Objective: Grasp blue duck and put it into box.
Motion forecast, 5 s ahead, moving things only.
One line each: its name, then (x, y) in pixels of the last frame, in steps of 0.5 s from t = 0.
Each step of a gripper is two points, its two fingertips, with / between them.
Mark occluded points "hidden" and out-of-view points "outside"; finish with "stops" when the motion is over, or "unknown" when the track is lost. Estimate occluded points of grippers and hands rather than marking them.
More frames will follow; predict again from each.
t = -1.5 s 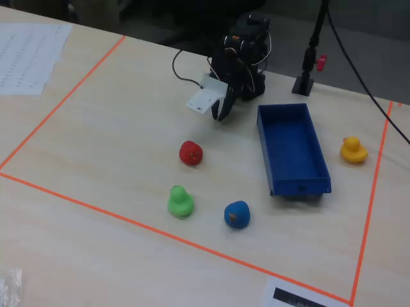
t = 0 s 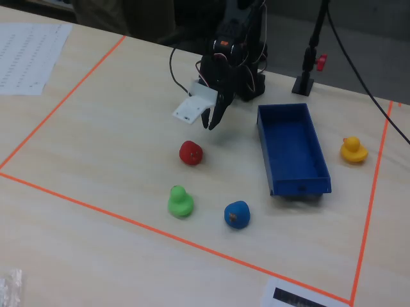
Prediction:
blue rubber duck: (237, 215) (237, 215) (237, 215) (237, 215) (237, 215) (237, 215) (237, 215) (234, 213) (280, 138) (300, 134) (296, 146)
gripper: (207, 130)/(207, 130) (203, 134)/(203, 134) (216, 159)/(216, 159) (206, 177)/(206, 177) (264, 183)/(280, 187) (222, 197)/(246, 204) (220, 210)/(242, 218) (225, 220)/(236, 224) (272, 133)/(279, 135) (287, 130)/(295, 133) (234, 111)/(251, 114)

